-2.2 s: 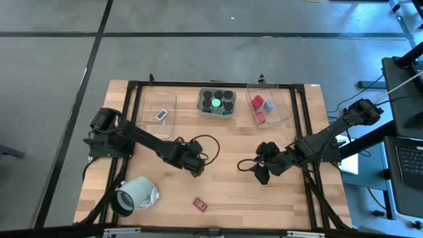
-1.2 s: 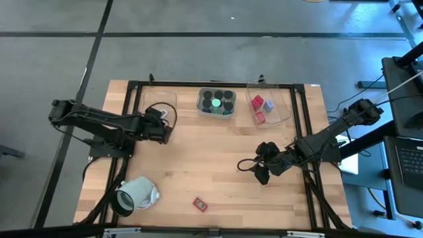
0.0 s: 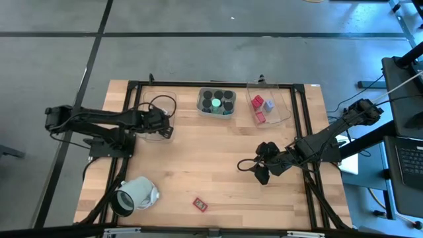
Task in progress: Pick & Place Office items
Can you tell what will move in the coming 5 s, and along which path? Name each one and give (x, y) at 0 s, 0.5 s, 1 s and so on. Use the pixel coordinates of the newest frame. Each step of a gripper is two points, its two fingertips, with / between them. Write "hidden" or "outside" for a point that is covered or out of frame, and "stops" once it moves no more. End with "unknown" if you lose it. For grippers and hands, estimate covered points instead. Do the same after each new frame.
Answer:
red pencil sharpener: (200, 204) (200, 204) (200, 204) (200, 204) (200, 204) (200, 204) (202, 204) (208, 192) (200, 151) (169, 124) hidden
robot's left gripper: (158, 124)/(164, 127) (174, 114)/(179, 125) (199, 165)/(194, 179) (204, 199)/(197, 212) (204, 198)/(197, 210) (203, 197)/(196, 208) (200, 202)/(196, 208) (209, 192)/(208, 200) (199, 146)/(203, 153) (163, 116)/(169, 119) (150, 123)/(156, 126)

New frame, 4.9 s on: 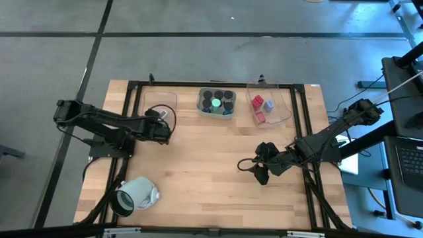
robot's left gripper: (150, 120)/(157, 123) (151, 126)/(157, 129) (151, 126)/(158, 128) (159, 123)/(166, 128) (160, 111)/(166, 116) (150, 105)/(156, 111) (163, 130)/(165, 136) (171, 146)/(171, 152) (171, 141)/(171, 146) (170, 137)/(171, 142) (168, 130)/(170, 135)
robot's right gripper: (249, 170)/(253, 162) (249, 170)/(253, 162) (249, 170)/(253, 162) (249, 170)/(253, 162) (248, 170)/(252, 162) (249, 170)/(252, 161) (245, 168)/(247, 158) (243, 169)/(243, 158) (255, 159)/(253, 149) (262, 153)/(260, 143) (262, 149)/(260, 140)

